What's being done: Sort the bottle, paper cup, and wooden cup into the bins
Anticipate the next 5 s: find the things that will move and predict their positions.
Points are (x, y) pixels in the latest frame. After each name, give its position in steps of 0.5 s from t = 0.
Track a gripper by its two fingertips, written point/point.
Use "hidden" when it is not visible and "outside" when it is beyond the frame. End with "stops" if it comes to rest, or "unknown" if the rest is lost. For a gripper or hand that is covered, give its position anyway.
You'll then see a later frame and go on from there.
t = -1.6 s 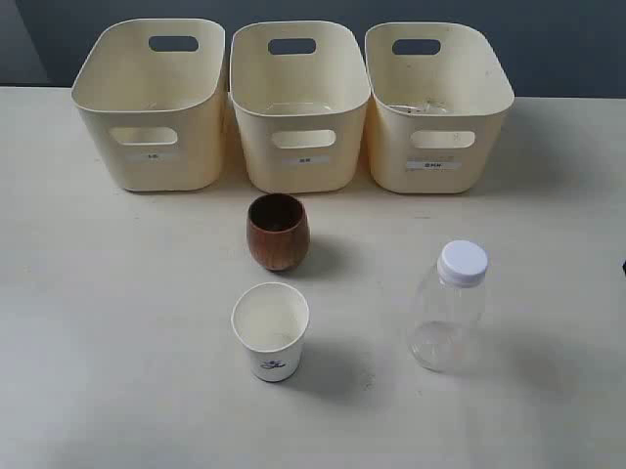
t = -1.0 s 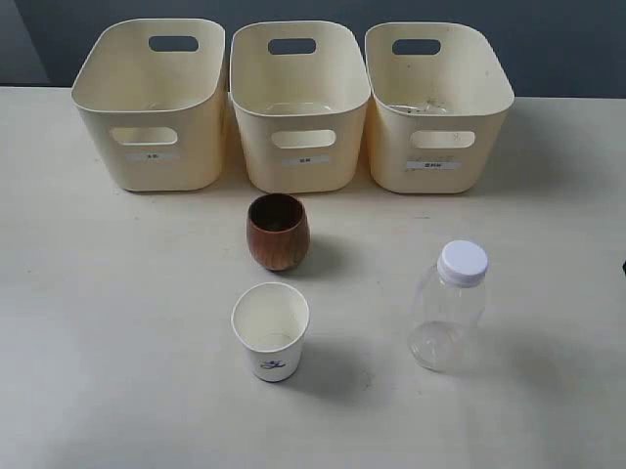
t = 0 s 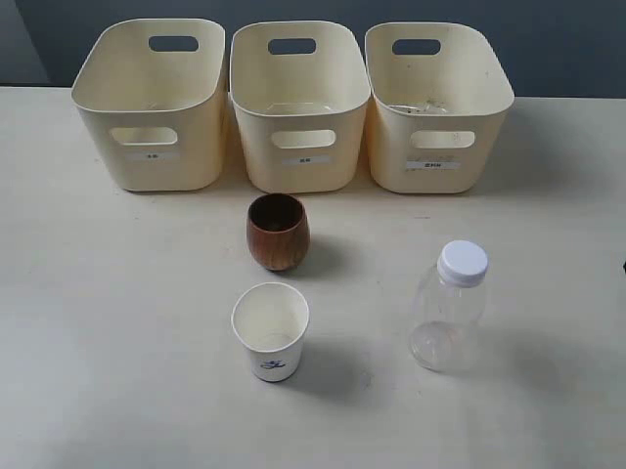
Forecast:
robot's right gripper: outside outside outside (588, 222)/outside (472, 236)/(545, 190) (456, 231)/(526, 193) (447, 237)/(515, 199) (446, 252)/(513, 212) (455, 248)/(511, 218) (458, 227)/(514, 199) (439, 241)/(488, 218)

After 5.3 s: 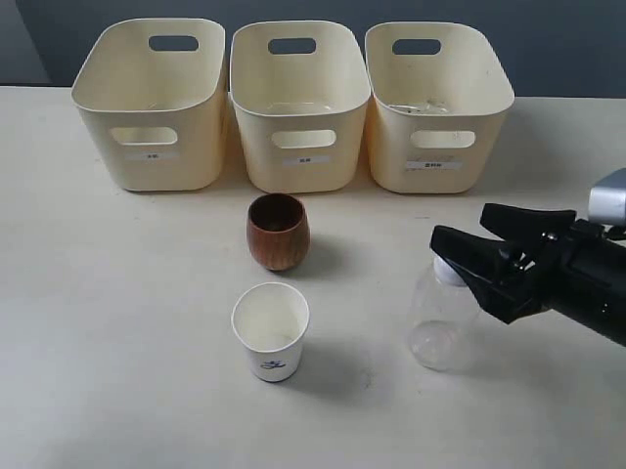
clear plastic bottle with white cap: (449, 307) (449, 307) (448, 306) (446, 292) (444, 278) (489, 94) (524, 20) (498, 32) (471, 45) (436, 75) hidden
robot's right gripper: (436, 233)/(484, 209) (428, 249)/(473, 220) (428, 266)/(474, 237) (434, 265)/(475, 242) (447, 230)/(478, 217) (521, 30)/(555, 37) outside outside outside outside (346, 26)/(375, 26)

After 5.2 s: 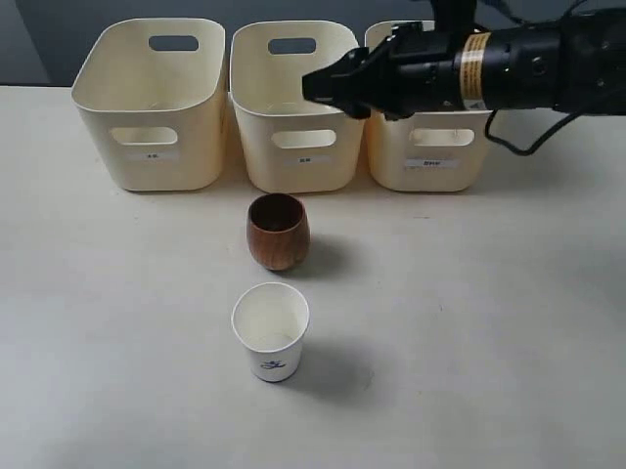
white paper cup: (271, 331) (271, 331) (271, 331) (271, 331) (271, 331) (271, 331) (271, 331) (274, 334) (272, 321) (273, 232) (294, 68)
robot's right gripper: (303, 85)/(332, 80) (270, 146)/(303, 142) (279, 245)/(310, 239) (277, 279)/(309, 270) (280, 298)/(312, 289) (265, 311)/(300, 296) (265, 308)/(301, 295) (264, 325)/(299, 311) (285, 330)/(287, 329) (262, 196)/(264, 195) (316, 32)/(318, 32)

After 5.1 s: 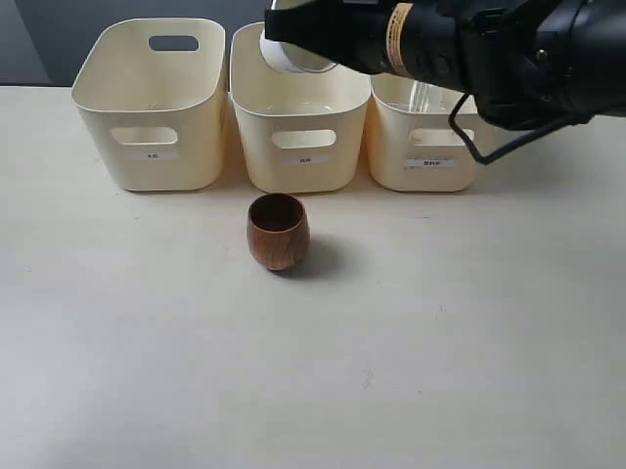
white paper cup: (298, 35) (302, 29) (315, 65) (307, 119) hidden (301, 132) stops
robot's right gripper: (319, 21)/(321, 21) (318, 18)/(320, 19) (325, 42)/(345, 43) (296, 48)/(346, 49) (194, 100)/(240, 103) (230, 152)/(272, 152) (256, 184)/(297, 183) (278, 204)/(318, 202) (278, 206)/(319, 204) (281, 220)/(321, 218) (298, 222)/(302, 222)

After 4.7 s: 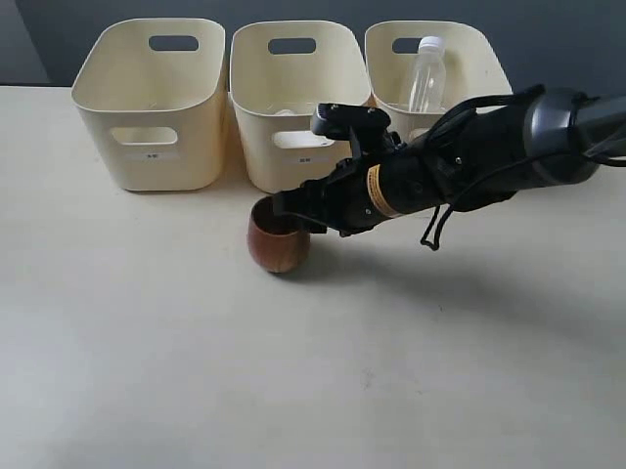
brown wooden cup: (279, 234) (259, 219) (193, 118) (137, 23) (142, 61) (159, 95) (176, 94) stops
robot's right gripper: (286, 220)/(318, 219) (297, 223)/(301, 223) (229, 102)/(233, 103) (174, 9)/(179, 10) (173, 46)/(183, 47) (145, 49)/(187, 53) (96, 11)/(119, 13) (207, 4)/(207, 4) (356, 8)/(356, 8) (438, 111)/(438, 111) (457, 222)/(457, 222)

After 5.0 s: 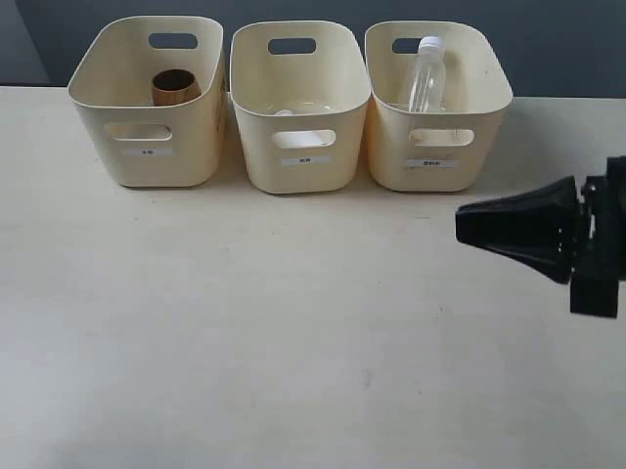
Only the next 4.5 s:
robot's right gripper: (457, 222)/(457, 222) (488, 305)/(488, 305) (492, 344)/(492, 344) (612, 266)/(612, 266) outside outside stops

